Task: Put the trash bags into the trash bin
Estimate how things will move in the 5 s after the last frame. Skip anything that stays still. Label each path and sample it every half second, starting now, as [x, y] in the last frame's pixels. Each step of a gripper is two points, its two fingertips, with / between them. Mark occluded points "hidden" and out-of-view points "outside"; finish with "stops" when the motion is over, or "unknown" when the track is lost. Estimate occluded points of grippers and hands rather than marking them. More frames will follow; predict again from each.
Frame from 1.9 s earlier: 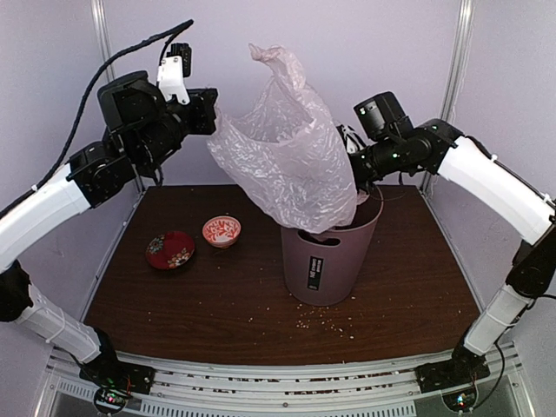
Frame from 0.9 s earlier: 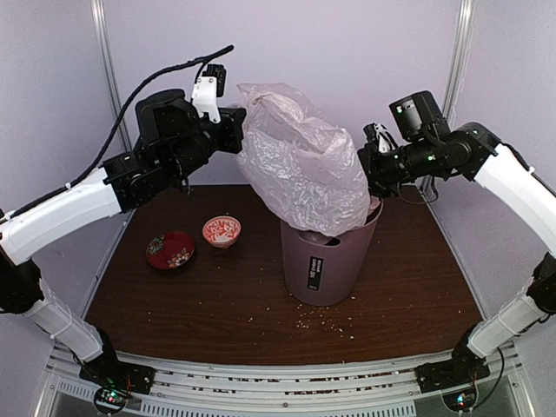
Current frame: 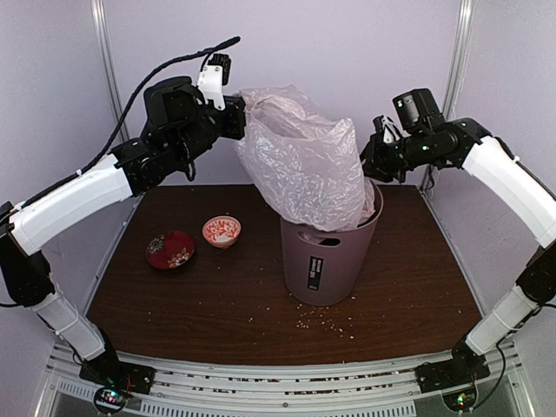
translucent pink trash bag: [308, 163] [310, 169] [314, 171] [321, 169] [328, 169] [331, 175] [332, 179] [332, 182] stops
robot's left gripper: [244, 101]/[244, 101] [257, 112]/[257, 112] [272, 131]/[273, 131] [294, 124]/[294, 124] [329, 133]/[329, 133] [341, 143]/[341, 143] [333, 153]/[334, 153] [334, 144]/[334, 144] [344, 169]/[344, 170] [331, 167]/[331, 167] [323, 164]/[323, 164]
robot's right gripper: [353, 167]/[359, 171] [334, 193]/[339, 195] [350, 170]/[362, 176] [381, 188]/[400, 195] [355, 196]/[370, 196] [344, 199]/[352, 199] [351, 195]/[372, 193] [374, 130]/[395, 136] [341, 145]/[364, 146] [340, 142]/[360, 142] [327, 152]/[342, 151]

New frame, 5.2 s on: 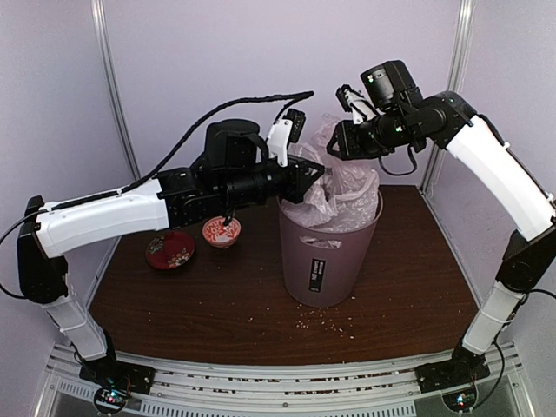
translucent pink trash bag: [332, 186] [332, 187] [333, 187] [336, 190] [340, 194] [339, 200] [335, 208] [334, 212] [332, 220] stops
robot's left gripper: [321, 169]/[321, 169] [320, 169]/[320, 169] [295, 160]/[295, 160] [268, 206]/[269, 206] [258, 230]/[259, 230] [241, 212]/[241, 212] [242, 239]/[242, 239] [256, 246]/[256, 246] [262, 248]/[264, 249] [218, 211]/[244, 231] [251, 208]/[272, 224]
robot's right gripper: [330, 149]/[342, 149] [324, 144]/[339, 144] [371, 144]/[372, 144] [401, 199]/[402, 199] [421, 219]/[422, 220] [434, 228]/[434, 228] [419, 253]/[419, 253] [411, 271]/[411, 271] [393, 260]/[400, 261] [420, 229]/[438, 239] [396, 221]/[416, 225]

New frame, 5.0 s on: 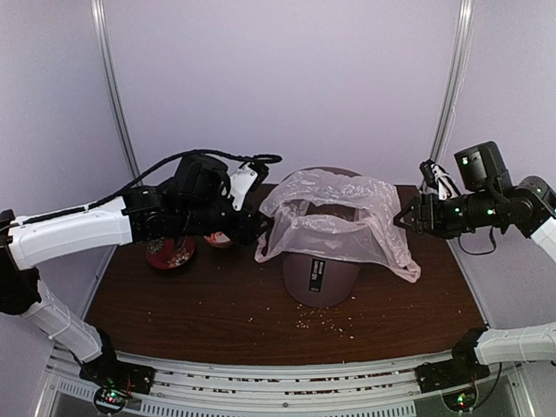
translucent pink trash bag: [335, 222] [335, 220] [336, 218] [337, 216] [336, 211] [334, 208] [326, 221] [322, 226] [317, 229] stops
mauve plastic trash bin: [328, 246] [328, 246] [328, 246] [328, 246] [329, 245] [329, 243] [322, 254] [317, 258] [313, 260] stops
robot's left gripper: [251, 208]/[271, 223] [261, 202]/[274, 212] [271, 196]/[271, 196] [276, 185]/[276, 185] [282, 177]/[283, 177] [293, 179]/[293, 179] [283, 190]/[283, 191] [263, 191]/[264, 192] [268, 228]/[268, 228] [231, 219]/[246, 222] [228, 250]/[246, 251]
robot's right gripper: [395, 221]/[415, 225] [388, 226]/[408, 226] [386, 230]/[400, 228] [393, 210]/[394, 210] [389, 187]/[389, 187] [370, 189]/[370, 189] [361, 196]/[361, 196] [355, 195]/[356, 195] [356, 231]/[356, 232] [367, 210]/[380, 217] [384, 248]/[401, 258]

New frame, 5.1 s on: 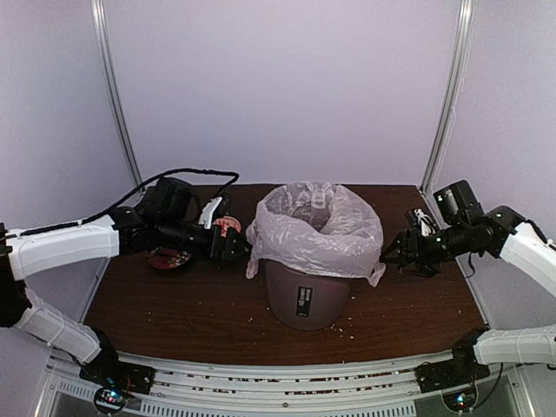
translucent pink trash bag: [316, 231] [316, 233] [318, 233] [317, 233] [316, 235] [317, 238] [318, 239] stops
robot's left gripper: [236, 252]/[254, 252] [246, 279]/[260, 279] [240, 273]/[254, 275] [238, 258]/[252, 261] [248, 270]/[260, 272] [251, 277]/[262, 279] [240, 270]/[254, 272] [236, 243]/[252, 247] [246, 291]/[260, 296] [238, 268]/[254, 276] [233, 221]/[250, 225]
robot's right gripper: [381, 259]/[398, 269] [368, 280]/[381, 286] [380, 260]/[393, 265] [389, 236]/[405, 243] [372, 275]/[382, 279] [371, 293]/[381, 297] [378, 270]/[393, 276] [398, 186]/[413, 195] [337, 177]/[352, 182] [319, 176]/[334, 180] [323, 173]/[336, 176]

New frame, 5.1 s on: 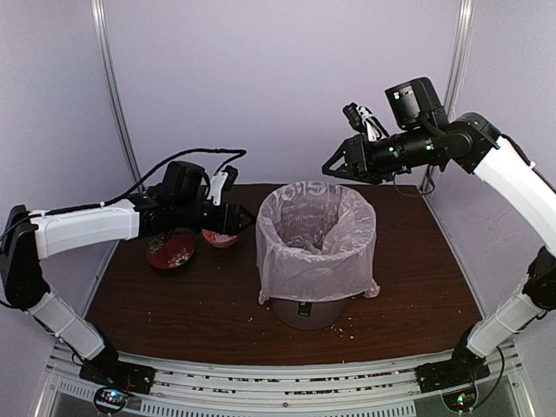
translucent pink trash bag: [317, 243] [332, 250] [345, 257] [347, 259] [346, 259] [346, 256] [345, 253] [345, 252] [344, 251] [342, 247] [342, 246]
mauve plastic trash bin: [314, 260] [329, 265] [341, 271] [343, 272] [343, 272] [343, 272] [343, 272] [343, 272] [342, 271] stops
robot's left gripper: [238, 217]/[255, 221] [268, 226]/[283, 231] [263, 239]/[281, 245] [214, 248]/[235, 253] [209, 256]/[230, 260] [211, 260]/[231, 265] [212, 253]/[233, 257] [212, 233]/[233, 237] [215, 215]/[237, 219] [217, 178]/[241, 185] [245, 172]/[264, 179]
robot's right gripper: [324, 170]/[337, 174] [335, 176]/[348, 178] [338, 204]/[344, 204] [338, 245]/[338, 245] [342, 289]/[343, 289] [338, 315]/[338, 315] [336, 323]/[337, 323] [332, 303]/[332, 302] [327, 273]/[327, 272] [325, 236]/[326, 236] [337, 280]/[338, 279]

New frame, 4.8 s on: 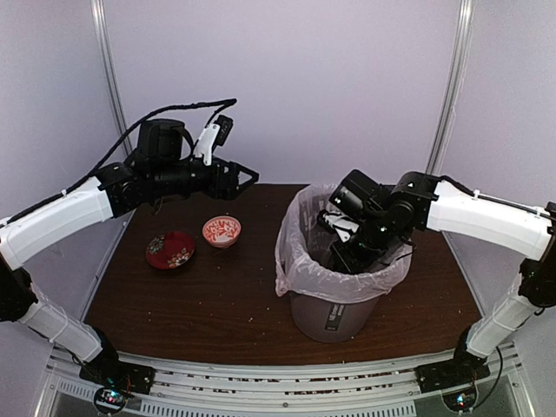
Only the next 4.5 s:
robot's left gripper: [237, 170]/[257, 178] [247, 200]/[265, 208] [251, 226]/[266, 234] [264, 239]/[276, 248] [267, 247]/[278, 256] [262, 247]/[274, 257] [255, 236]/[267, 247] [270, 243]/[282, 254] [253, 242]/[269, 255] [199, 146]/[227, 154]
robot's right gripper: [337, 271]/[338, 270] [328, 296]/[328, 295] [331, 311]/[332, 311] [324, 297]/[324, 297] [321, 273]/[322, 273] [323, 262]/[325, 261] [332, 270]/[333, 270] [327, 230]/[327, 230] [375, 139]/[399, 144] [400, 135]/[439, 150]

